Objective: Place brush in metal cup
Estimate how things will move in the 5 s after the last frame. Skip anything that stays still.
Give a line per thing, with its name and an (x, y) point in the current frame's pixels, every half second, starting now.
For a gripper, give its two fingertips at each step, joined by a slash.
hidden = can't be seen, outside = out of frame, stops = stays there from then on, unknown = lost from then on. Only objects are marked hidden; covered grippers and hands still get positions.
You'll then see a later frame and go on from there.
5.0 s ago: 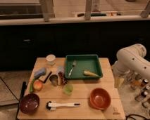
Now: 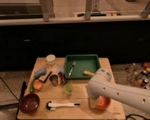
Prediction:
robot's right gripper: (93, 107)/(87, 89) (90, 108)/(83, 90) (88, 109)/(81, 91) (86, 110)/(79, 91) (84, 109)/(77, 91) (83, 109)/(76, 91) (81, 110)/(74, 92) (79, 110)/(73, 92) (78, 110)/(73, 93) (78, 111)/(73, 94) (79, 111)/(73, 94)

